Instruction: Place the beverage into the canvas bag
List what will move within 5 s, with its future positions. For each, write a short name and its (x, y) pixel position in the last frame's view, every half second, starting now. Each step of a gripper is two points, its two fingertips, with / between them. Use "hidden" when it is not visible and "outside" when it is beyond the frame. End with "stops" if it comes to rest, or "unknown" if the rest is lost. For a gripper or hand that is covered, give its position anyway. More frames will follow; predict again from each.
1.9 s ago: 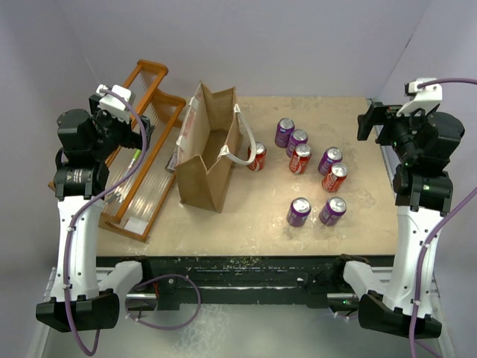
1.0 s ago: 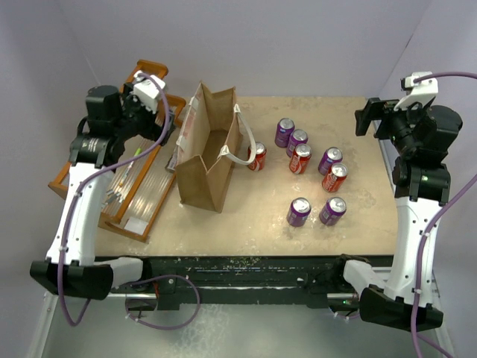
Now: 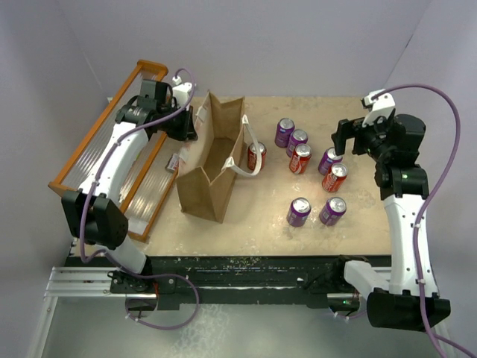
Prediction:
brown canvas bag: (211, 158) (209, 167) (208, 175) (206, 181) (206, 181) (206, 181) (206, 181) (215, 181) (227, 189) (217, 185) (215, 186)
red cola can: (256, 157) (256, 157) (256, 157) (256, 157) (256, 157) (258, 158) (265, 121) (252, 105) (245, 134) (236, 148) (230, 154)
robot's left gripper: (197, 138)/(197, 138) (192, 160)/(192, 160) (177, 160)/(191, 162) (171, 149)/(189, 156) (171, 147)/(189, 155) (172, 147)/(190, 155) (181, 143)/(193, 150) (206, 155)/(206, 155) (230, 159)/(230, 159) (216, 154)/(224, 156) (200, 153)/(207, 155)
robot's right gripper: (333, 134)/(363, 126) (302, 151)/(324, 134) (267, 157)/(283, 140) (251, 157)/(264, 140) (250, 160)/(261, 146) (252, 160)/(261, 148) (266, 134)/(276, 119) (255, 104)/(267, 85) (244, 139)/(250, 120) (238, 158)/(244, 139) (226, 158)/(232, 141)

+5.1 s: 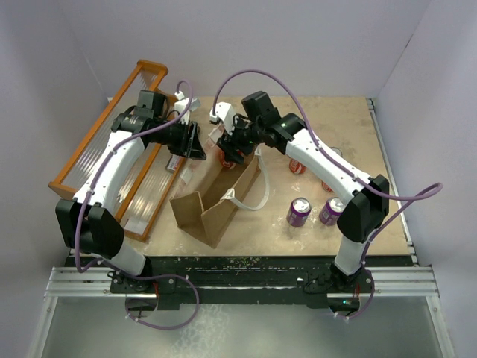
brown canvas bag: (215, 186) (219, 188) (228, 184) (224, 184) (220, 186) (220, 186) (224, 188) (222, 184) (222, 180) (221, 177) (220, 176)
red cola can: (229, 154) (237, 153) (253, 146) (242, 151) (229, 152) (227, 150) (232, 157) (227, 159) (222, 158) stops
robot's left gripper: (200, 155)/(206, 157) (207, 163)/(207, 163) (219, 171)/(219, 171) (211, 168)/(219, 170) (202, 153)/(210, 154) (206, 157)/(206, 157) (209, 164)/(209, 164) (202, 164)/(202, 164) (198, 164)/(198, 164) stops
robot's right gripper: (226, 157)/(233, 140) (235, 157)/(245, 141) (255, 145)/(266, 129) (239, 152)/(249, 135) (225, 155)/(234, 139) (220, 152)/(231, 137) (224, 157)/(237, 144) (223, 163)/(236, 150) (217, 161)/(230, 148) (215, 160)/(227, 148) (213, 161)/(227, 146)

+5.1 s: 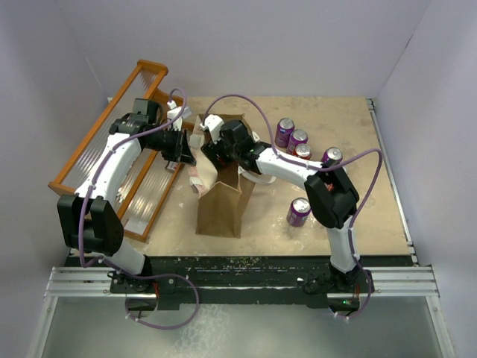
brown canvas bag: (220, 175) (220, 175) (220, 174) (220, 174) (220, 174) (218, 172) (214, 168) stops
red cola can: (220, 156) (220, 156) (221, 156) (221, 156) (221, 156) (220, 155) (218, 153) (217, 151) (218, 153) (219, 160) (220, 170)
robot's left gripper: (196, 163)/(196, 163) (197, 162)/(197, 162) (197, 161)/(197, 161) (193, 156)/(199, 157) (188, 141)/(201, 146) (195, 118)/(203, 121) (194, 114)/(197, 115) (190, 110)/(203, 118) (200, 101)/(211, 124) (222, 131)/(226, 151) (217, 135)/(224, 154)
robot's right gripper: (211, 160)/(225, 144) (207, 155)/(222, 138) (209, 140)/(225, 122) (247, 107)/(267, 90) (259, 117)/(279, 102) (264, 118)/(283, 105) (281, 127)/(299, 116) (280, 128)/(298, 116) (272, 123)/(290, 111) (272, 122)/(289, 109) (267, 126)/(283, 115)

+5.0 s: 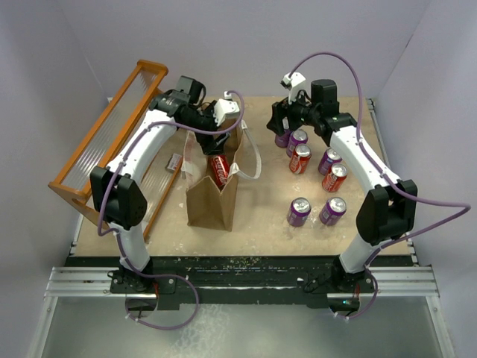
red cola can: (220, 170) (220, 173) (221, 171) (222, 170) (221, 168) (218, 167) (217, 149) (213, 137) (216, 123) (219, 115) (223, 110)
robot's left gripper: (217, 134)/(224, 154) (213, 144)/(225, 162) (208, 159)/(226, 171) (212, 165)/(232, 173) (214, 167)/(232, 173) (217, 167)/(230, 175) (216, 142)/(227, 154) (209, 135)/(219, 149) (212, 114)/(221, 131) (213, 110)/(222, 127) (219, 107)/(227, 125)
robot's right gripper: (267, 125)/(283, 114) (265, 126)/(281, 115) (266, 132)/(282, 122) (270, 138)/(286, 127) (271, 136)/(287, 125) (272, 136)/(288, 125) (272, 135)/(288, 123) (258, 126)/(272, 111) (235, 112)/(246, 99) (223, 110)/(230, 100) (220, 113)/(223, 108)

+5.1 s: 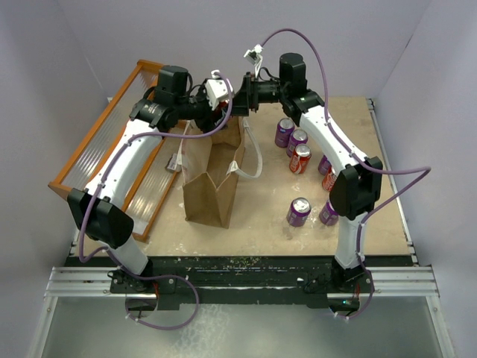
red cola can: (224, 109) (231, 99) (240, 87) (233, 75) (226, 72) (219, 72) (218, 71) (219, 73) (221, 77) (217, 88) (212, 99)
robot's left gripper: (219, 107)/(228, 125) (222, 93)/(235, 118) (202, 79)/(217, 94) (213, 80)/(221, 84) (211, 84)/(217, 85) (211, 81)/(215, 83) (216, 82)/(217, 86) (215, 80)/(217, 85) (215, 84)/(217, 89) (214, 84)/(216, 91) (212, 87)/(215, 93)
robot's right gripper: (220, 113)/(223, 108) (228, 100)/(232, 98) (241, 81)/(248, 83) (237, 63)/(243, 63) (227, 66)/(232, 65) (219, 63)/(224, 62) (218, 60)/(222, 59) (219, 60)/(223, 57) (227, 76)/(230, 72) (229, 84)/(231, 77) (229, 89)/(231, 81)

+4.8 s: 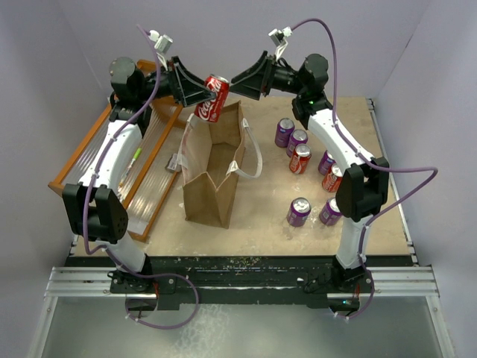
red cola can: (212, 98) (212, 101) (212, 103) (213, 107) (216, 120) (222, 127) (221, 124) (221, 124) (222, 124) (224, 123) (227, 118)
robot's left gripper: (213, 86)/(215, 92) (212, 88)/(215, 95) (212, 90)/(215, 98) (213, 93)/(217, 102) (220, 113)/(225, 126) (221, 114)/(228, 128) (220, 110)/(227, 125) (222, 110)/(229, 126) (220, 111)/(228, 127) (218, 111)/(226, 127) (202, 100)/(215, 126)
robot's right gripper: (230, 88)/(231, 81) (229, 91)/(232, 83) (223, 94)/(225, 84) (222, 100)/(222, 90) (234, 98)/(237, 88) (229, 109)/(236, 99) (222, 117)/(232, 107) (218, 121)/(228, 111) (218, 121)/(226, 115) (215, 120)/(224, 113) (221, 114)/(232, 106)

